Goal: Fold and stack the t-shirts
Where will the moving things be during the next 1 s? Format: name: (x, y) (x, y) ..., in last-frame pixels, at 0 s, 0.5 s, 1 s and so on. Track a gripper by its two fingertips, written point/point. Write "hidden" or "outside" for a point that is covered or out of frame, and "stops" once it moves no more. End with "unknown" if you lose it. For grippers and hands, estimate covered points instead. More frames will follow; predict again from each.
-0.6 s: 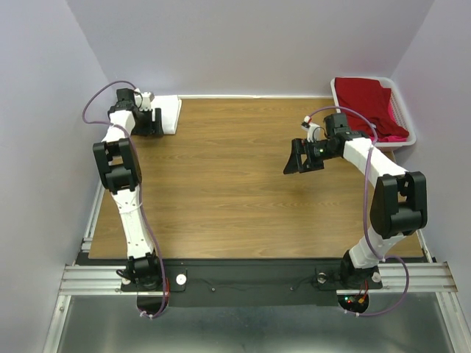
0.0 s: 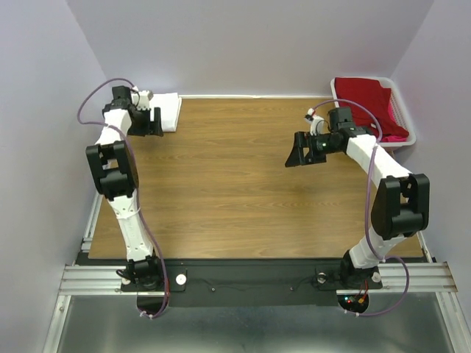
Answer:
robot's left gripper: (145, 134)/(163, 134) (126, 113)/(151, 117) (141, 166)/(163, 169)
robot's right gripper: (286, 165)/(301, 164) (309, 154)/(328, 153) (312, 173)/(331, 173)

